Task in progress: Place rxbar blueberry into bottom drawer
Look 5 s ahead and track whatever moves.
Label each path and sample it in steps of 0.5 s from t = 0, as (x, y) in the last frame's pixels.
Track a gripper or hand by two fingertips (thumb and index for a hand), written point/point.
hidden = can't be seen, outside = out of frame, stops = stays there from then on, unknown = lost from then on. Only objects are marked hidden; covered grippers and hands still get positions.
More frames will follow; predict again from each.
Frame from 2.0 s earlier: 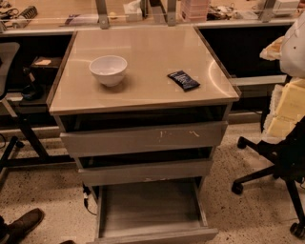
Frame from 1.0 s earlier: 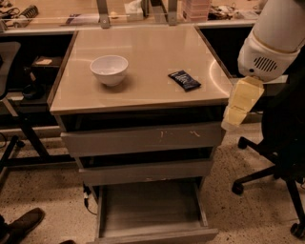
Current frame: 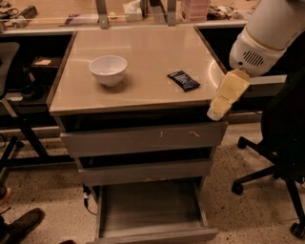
robot gripper with yellow fingers: (213, 117)/(241, 58) (200, 103)/(230, 51) (193, 97)/(224, 51) (183, 93)/(216, 55) (175, 85)/(211, 59) (169, 82)/(207, 61) (164, 80)/(203, 62) (162, 81)/(201, 65) (163, 82)/(202, 67) (162, 85)/(201, 71) (163, 88)/(201, 72)
human hand on the left: (1, 194)/(10, 189) (2, 197)/(14, 190) outside (3, 200)/(13, 192) (9, 202)/(23, 192) (11, 199)/(27, 188) (14, 197)/(31, 184) (21, 202)/(38, 190) (28, 207)/(44, 196) (28, 209)/(43, 199) (23, 215)/(37, 209)

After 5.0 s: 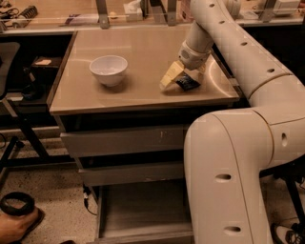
dark blue RXBAR blueberry bar: (184, 81) (184, 81) (184, 81) (186, 80) (187, 79) (187, 79) (185, 80) (189, 83) (193, 86) (195, 90) (197, 99)
robot gripper with yellow fingers: (163, 88)/(201, 72) (167, 89)/(200, 74) (170, 87)/(200, 73) (178, 83)/(195, 75) (179, 83)/(194, 75) (180, 82)/(193, 75) (179, 82)/(192, 75) (182, 85)/(196, 78) (186, 88)/(199, 81) (189, 93)/(203, 86) (190, 101)/(204, 94)
human hand on the left: (23, 215)/(37, 209) (11, 214)/(23, 205) (3, 211)/(11, 202) outside outside outside outside outside outside outside outside

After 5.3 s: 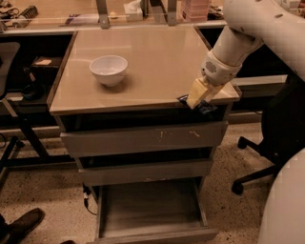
dark blue RXBAR blueberry bar: (197, 104) (201, 127) (205, 149) (204, 160) (199, 191) (195, 207) (190, 215) (182, 214) (176, 215) (170, 218) (162, 221)
robot gripper with yellow fingers: (190, 107)/(205, 99) (193, 129)/(209, 122) (196, 151)/(213, 144) (195, 163)/(211, 155) (191, 193)/(205, 187) (187, 208)/(201, 204) (182, 216)/(197, 212) (175, 213)/(189, 214) (169, 213)/(183, 216) (164, 216)/(177, 220) (156, 219)/(170, 222)

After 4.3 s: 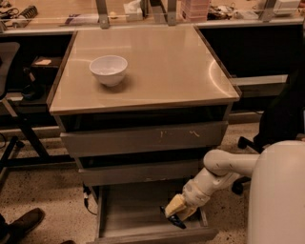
dark blue RXBAR blueberry bar: (173, 217) (165, 220) (157, 223) (153, 220) (150, 217) (149, 218) (148, 218) (147, 218) (146, 214) (146, 211) (146, 211)
robot gripper with yellow fingers: (166, 215)/(180, 219) (159, 218)/(173, 221) (151, 220)/(165, 224) (148, 217)/(161, 222) (145, 214)/(156, 221) (144, 214)/(155, 221) (143, 214)/(153, 222) (142, 213)/(152, 221) (142, 210)/(152, 218) (142, 207)/(151, 215) (142, 206)/(151, 215)

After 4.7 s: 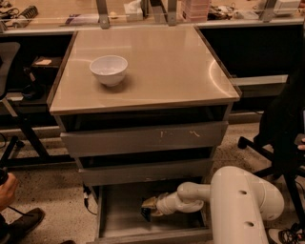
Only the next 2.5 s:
robot gripper with yellow fingers: (142, 206)/(151, 214) (143, 206)/(152, 215) (143, 207)/(152, 216) (143, 206)/(154, 217) (142, 202)/(157, 220) (140, 198)/(160, 222)
human hand on the left: (5, 178)/(12, 174) outside outside outside outside (3, 220)/(11, 217)

